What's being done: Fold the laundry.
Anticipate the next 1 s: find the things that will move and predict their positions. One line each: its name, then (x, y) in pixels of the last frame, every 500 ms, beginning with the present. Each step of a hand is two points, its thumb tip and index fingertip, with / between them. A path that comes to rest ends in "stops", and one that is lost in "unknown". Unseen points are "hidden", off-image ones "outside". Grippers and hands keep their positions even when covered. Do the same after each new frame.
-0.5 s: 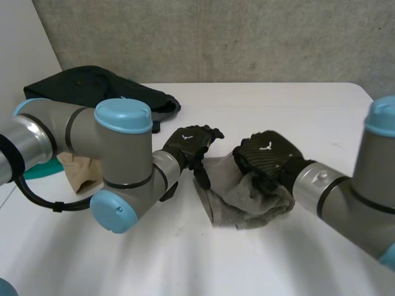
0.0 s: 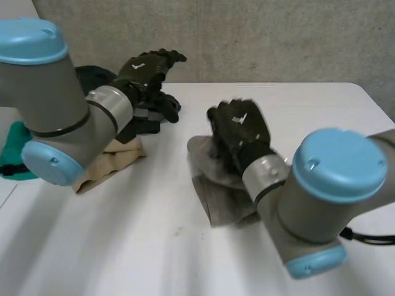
grey towel: (232, 181) (230, 187) (235, 190)
left black-gloved robot hand: (175, 120)/(185, 59) (177, 141)/(190, 81) (210, 216)/(212, 166)
right black-gloved robot hand: (217, 151)/(210, 113) (253, 173)/(234, 109) (256, 206)/(239, 160)

